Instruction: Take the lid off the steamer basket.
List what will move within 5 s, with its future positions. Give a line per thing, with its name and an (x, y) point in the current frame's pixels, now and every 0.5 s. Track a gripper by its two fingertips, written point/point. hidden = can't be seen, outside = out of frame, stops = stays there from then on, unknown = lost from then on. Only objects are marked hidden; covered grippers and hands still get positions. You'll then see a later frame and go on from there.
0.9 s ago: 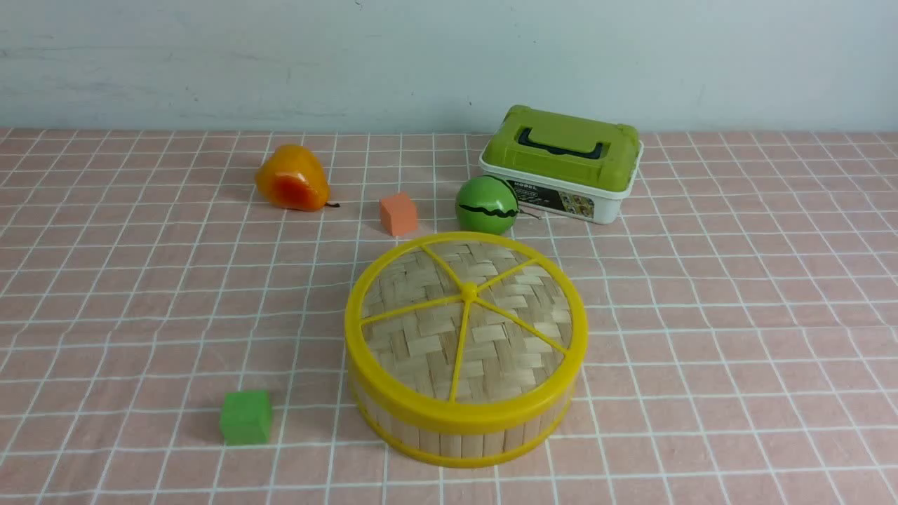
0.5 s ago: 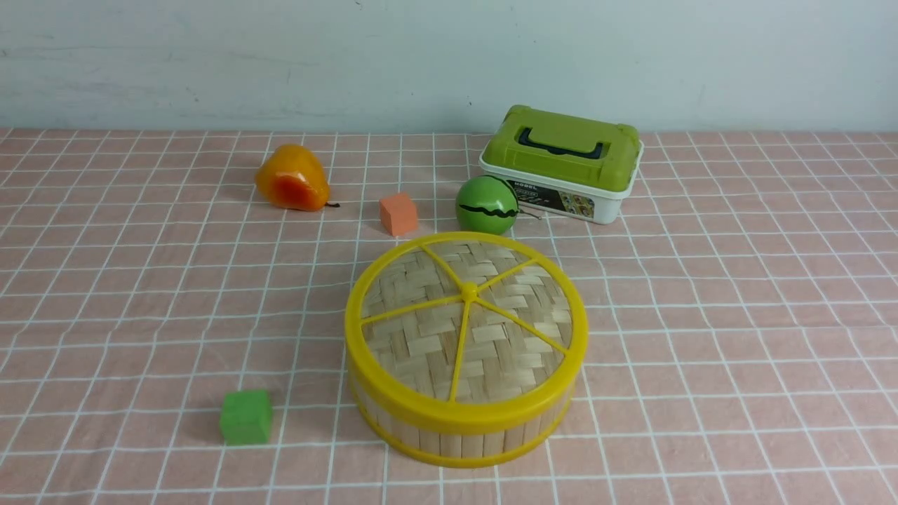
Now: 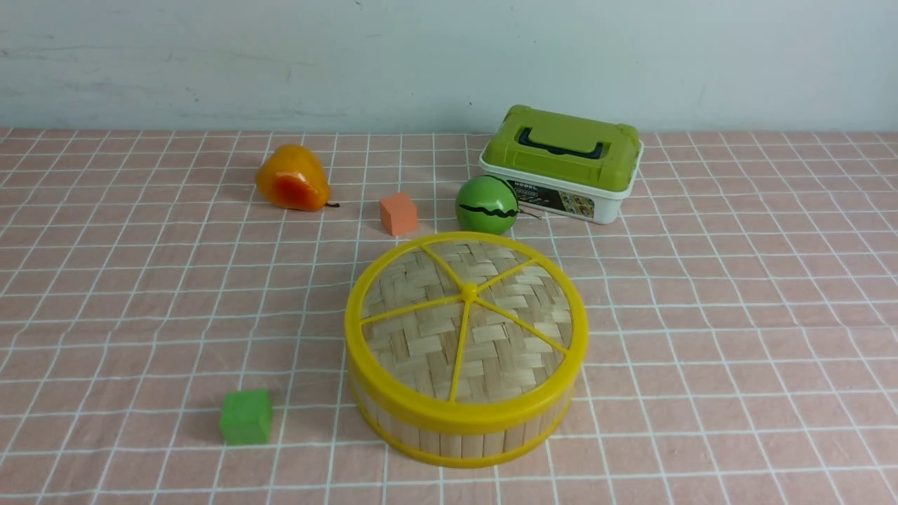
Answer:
yellow-rimmed woven steamer lid: (466, 328) (466, 328) (466, 328) (466, 328) (466, 328) (466, 328) (466, 329) (467, 329) (523, 335) (615, 344) (707, 353)
robot's right gripper: outside outside outside outside (877, 335)/(877, 335) (558, 258)/(565, 252) (460, 286)/(498, 261) (464, 301)/(482, 289) (475, 262)/(483, 256) (692, 156)/(703, 150) (776, 297)/(787, 295)

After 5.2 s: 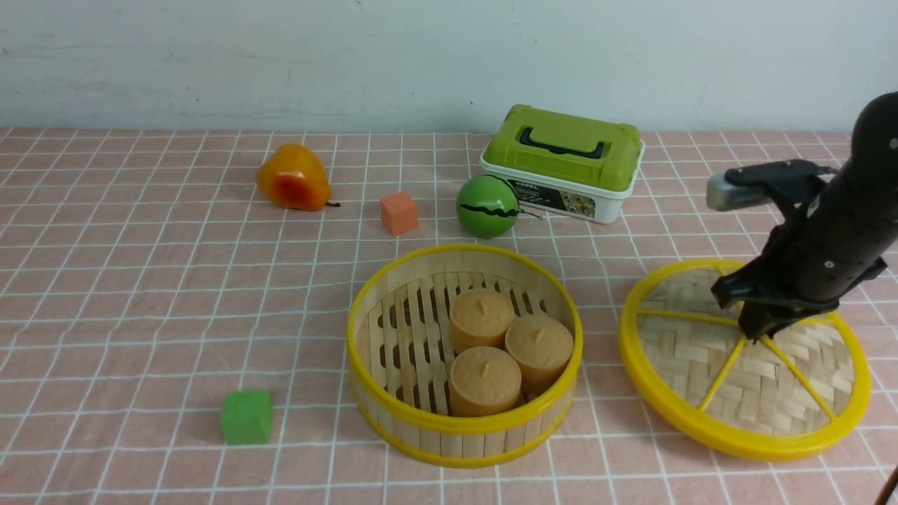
yellow-rimmed woven steamer lid: (744, 356) (738, 361) (733, 365) stops
robot's right gripper: (748, 327)/(758, 325) (730, 334)/(762, 330) (795, 184)/(823, 179) outside outside outside outside outside outside outside outside

